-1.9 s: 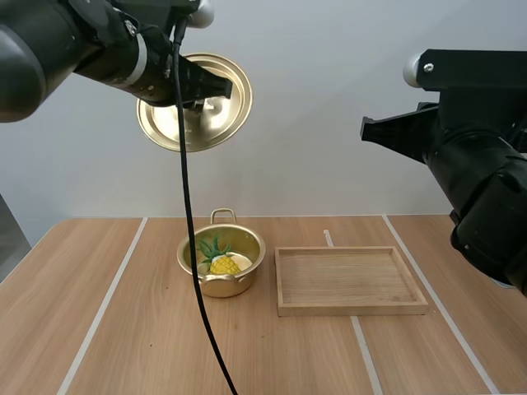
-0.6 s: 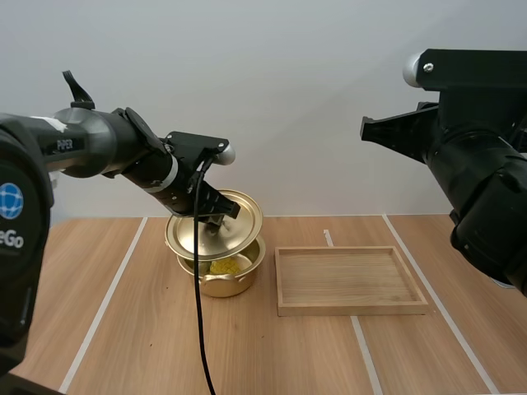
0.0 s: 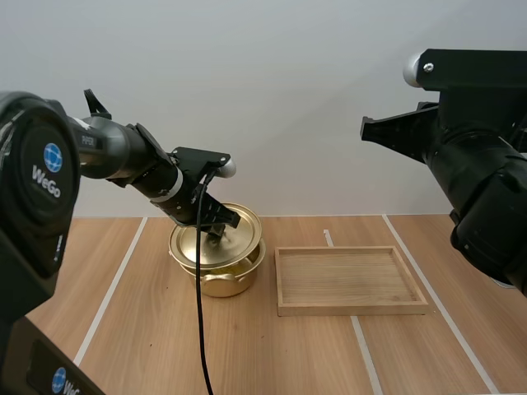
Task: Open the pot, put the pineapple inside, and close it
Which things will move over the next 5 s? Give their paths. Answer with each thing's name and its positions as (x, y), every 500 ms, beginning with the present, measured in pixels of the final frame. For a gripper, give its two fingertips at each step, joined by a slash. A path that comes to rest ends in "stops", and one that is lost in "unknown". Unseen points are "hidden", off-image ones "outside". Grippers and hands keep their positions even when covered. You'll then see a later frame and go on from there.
gold pot lid: (216, 236) (216, 243) (221, 246) stops
left gripper: (208, 233)/(221, 236) (210, 239)/(221, 242) (215, 241)/(226, 244) (215, 241)/(227, 245) (216, 242)/(227, 245) (214, 241)/(227, 245) (205, 239)/(227, 245) (195, 218)/(224, 224) (172, 124)/(213, 130) (127, 32)/(188, 37) (77, 42)/(160, 47)
right gripper: (422, 106)/(491, 106) (422, 106)/(491, 106) (422, 106)/(491, 106) (422, 106)/(491, 106) (422, 106)/(491, 106) (422, 106)/(491, 106) (422, 106)/(491, 106) (422, 106)/(491, 106) (423, 106)/(491, 106) (427, 92)/(500, 94) (439, 75)/(514, 81)

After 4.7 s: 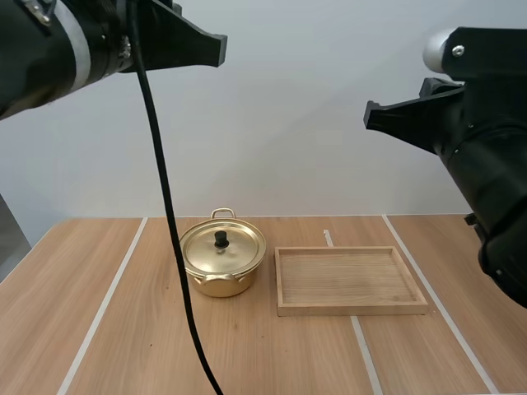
left gripper: (105, 3)/(176, 8) (58, 68)/(149, 73) (38, 130)/(137, 136) (60, 188)/(145, 196) (78, 223)/(153, 232) (88, 239)/(157, 249) (88, 239)/(157, 249) (88, 239)/(157, 249) (88, 239)/(157, 249) (88, 239)/(157, 249) (96, 248)/(163, 258)
right gripper: (429, 82)/(506, 86) (445, 71)/(518, 78) (444, 101)/(516, 109) (419, 193)/(494, 196) (411, 216)/(482, 217) (404, 227)/(470, 228) (382, 247)/(443, 242) (354, 233)/(411, 231) (348, 265)/(404, 255) (350, 280)/(406, 267) (352, 282)/(408, 270)

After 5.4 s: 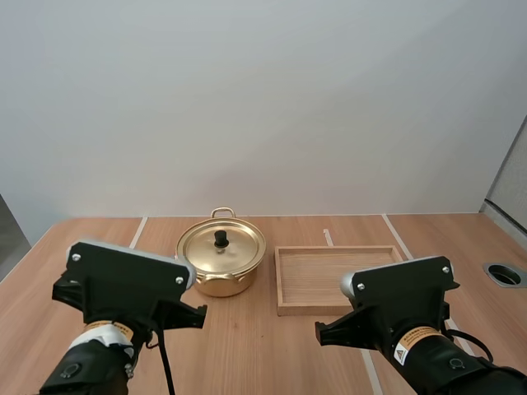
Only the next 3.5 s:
left gripper: (113, 265)/(175, 276) (112, 268)/(174, 281) (111, 271)/(173, 285) (112, 273)/(174, 287) (112, 276)/(175, 287) stops
right gripper: (352, 281)/(408, 269) (352, 282)/(408, 269) (352, 283)/(408, 269) (352, 283)/(408, 269) (352, 283)/(408, 269) (352, 283)/(408, 268) (360, 282)/(417, 272) (367, 282)/(425, 276)

